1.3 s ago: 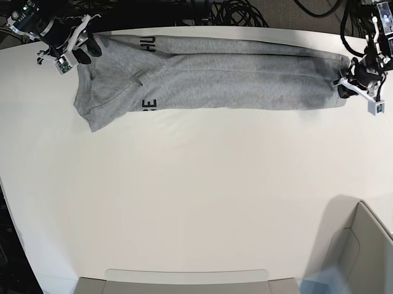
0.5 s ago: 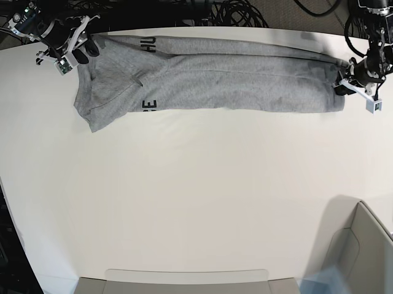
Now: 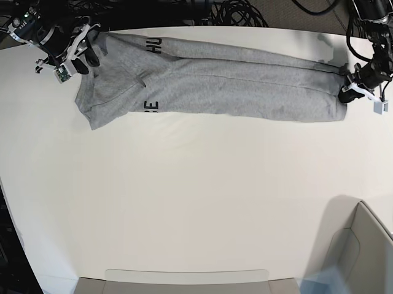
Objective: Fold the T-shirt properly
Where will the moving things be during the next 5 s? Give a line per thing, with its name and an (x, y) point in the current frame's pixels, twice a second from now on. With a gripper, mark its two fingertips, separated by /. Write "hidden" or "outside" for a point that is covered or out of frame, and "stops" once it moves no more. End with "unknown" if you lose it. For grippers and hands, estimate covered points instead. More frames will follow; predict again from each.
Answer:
robot's left gripper: (343, 87)/(341, 87) (361, 91)/(360, 91) (354, 88)/(352, 87) (297, 90)/(295, 89) (256, 85)/(254, 84) (239, 79)/(237, 78) (233, 81)/(231, 80) (233, 85)/(227, 82) (245, 85)/(244, 85) (245, 83)/(245, 82) (246, 81)/(245, 81)
robot's right gripper: (94, 66)/(85, 72) (96, 72)/(86, 78) (99, 74)/(90, 79) (99, 76)/(90, 82) (99, 76)/(90, 81) (99, 76)/(90, 81) (99, 76)/(89, 81) (99, 78)/(89, 84) (95, 87)/(87, 89) (115, 75)/(109, 77) (132, 79)/(125, 81)

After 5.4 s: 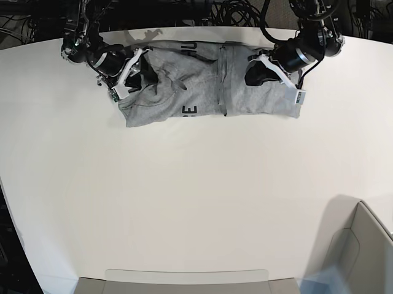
grey T-shirt with black lettering: (206, 81) (183, 90) (161, 100) (166, 101) (179, 100) (186, 99) (189, 96) (190, 96) (190, 95) stops
robot's left gripper: (245, 80)/(245, 80) (245, 75)/(245, 75) (245, 72)/(245, 72) (283, 72)/(283, 72) (292, 72)/(292, 72) (288, 65)/(288, 65) (289, 66)/(289, 66) (289, 69)/(288, 69) (288, 70)/(287, 71) stops
robot's right gripper: (153, 82)/(145, 86) (152, 96)/(150, 97) (78, 115)/(76, 116) (109, 131)/(106, 132) (172, 111)/(170, 113) (207, 101)/(205, 103) (237, 94)/(228, 106) (161, 136)/(161, 136) (195, 82)/(195, 82) (218, 97)/(218, 97) (218, 126)/(218, 127)

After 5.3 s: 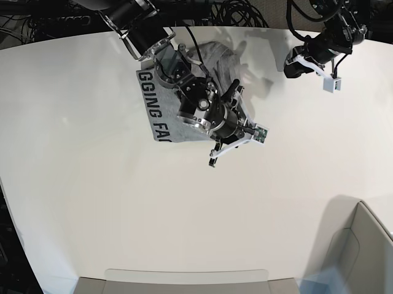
grey T-shirt with black lettering: (192, 94) (192, 93) (192, 93) (196, 98) (206, 109) (216, 120) (216, 120) (217, 121) (256, 140) (281, 148) (297, 149)
robot's left gripper: (286, 72)/(286, 72) (282, 72)/(282, 72) (239, 91)/(239, 91) (209, 64)/(209, 64) (241, 82)/(241, 82) (242, 145)/(242, 145) (230, 147)/(229, 147) (202, 100)/(202, 99) (236, 107)/(236, 106) (302, 128)/(301, 127) (321, 155)/(321, 154)
robot's right gripper: (239, 139)/(239, 140) (250, 112)/(250, 113) (160, 144)/(159, 144) (123, 100)/(123, 100) (173, 75)/(173, 75) (188, 55)/(188, 55) (107, 113)/(107, 113) (99, 108)/(98, 108) (100, 106)/(99, 106) (99, 108)/(99, 108) (109, 118)/(109, 118)

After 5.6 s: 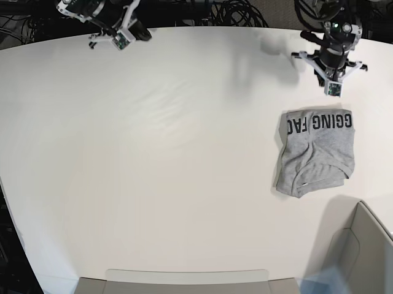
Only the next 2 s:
robot's left gripper: (319, 76)/(319, 76) (321, 3)/(321, 3) outside outside outside
robot's right gripper: (143, 36)/(142, 36) outside outside outside outside

